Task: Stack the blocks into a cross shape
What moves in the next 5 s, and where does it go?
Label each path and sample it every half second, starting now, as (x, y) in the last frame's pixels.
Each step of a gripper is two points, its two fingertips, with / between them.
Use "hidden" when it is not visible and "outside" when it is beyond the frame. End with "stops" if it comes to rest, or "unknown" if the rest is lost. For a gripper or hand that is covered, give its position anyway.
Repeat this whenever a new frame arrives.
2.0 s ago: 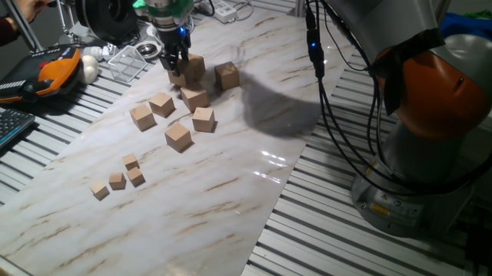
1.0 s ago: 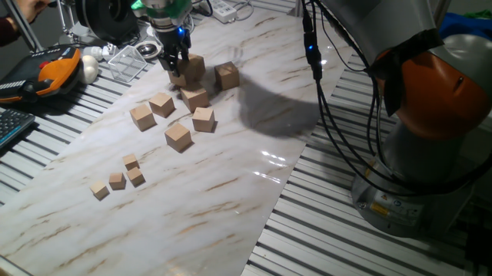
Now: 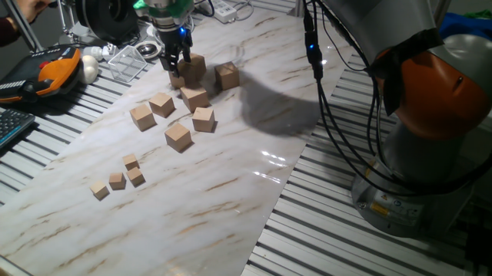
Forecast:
gripper: (175, 75)/(186, 62) (173, 74)/(184, 60) (168, 72)/(175, 64) (169, 74)/(169, 73) (171, 81)/(171, 81) (174, 79)/(174, 79) stops

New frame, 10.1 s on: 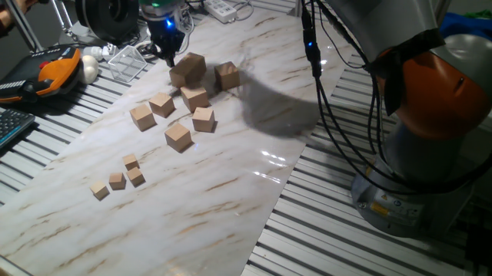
gripper: (170, 65)/(170, 65) (177, 60)/(177, 60) (181, 58)/(181, 58) (178, 59)/(185, 58) (174, 56)/(192, 56) (176, 55)/(193, 56) (178, 54)/(192, 57) (178, 53)/(191, 57) (177, 54)/(189, 59) stops

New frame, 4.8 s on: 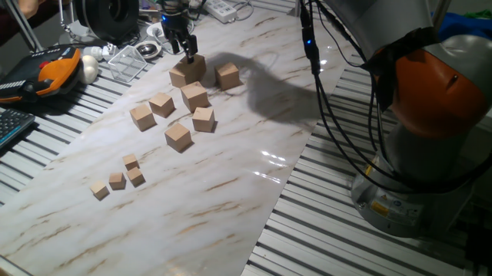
gripper: (176, 52)/(189, 61) (176, 53)/(190, 61) (173, 51)/(192, 60) (174, 54)/(194, 63) (174, 56)/(194, 64) (176, 60)/(194, 67) (177, 61)/(193, 68) stops

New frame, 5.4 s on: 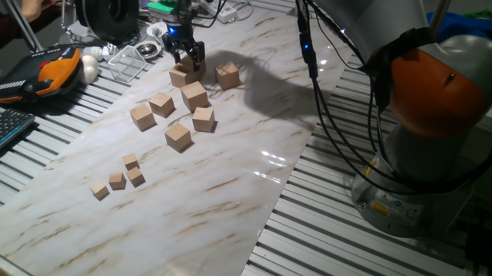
long wooden block: (188, 71) (188, 71) (188, 71) (187, 69) (185, 64) (182, 59) (182, 59) (182, 59) (184, 57) (198, 48) (207, 48)
gripper: (178, 64)/(195, 69) (180, 65)/(194, 70) (180, 65)/(194, 70) (180, 64)/(194, 69) (178, 59)/(192, 64) (174, 51)/(190, 55) (174, 51)/(190, 55) (174, 50)/(190, 55) (177, 49)/(193, 53) (191, 41)/(207, 45) (199, 41)/(215, 45)

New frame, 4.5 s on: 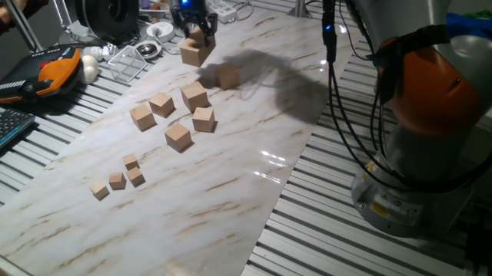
long wooden block: (198, 48) (207, 48) (208, 48) (209, 48) (212, 49) (215, 50) (220, 53) (224, 56) (224, 59) stops
gripper: (188, 41)/(204, 45) (198, 41)/(214, 45) (201, 41)/(217, 45) (201, 42)/(217, 46) (201, 42)/(217, 46) (206, 42)/(222, 46) (213, 45)/(229, 50) (216, 49)/(233, 54) stops

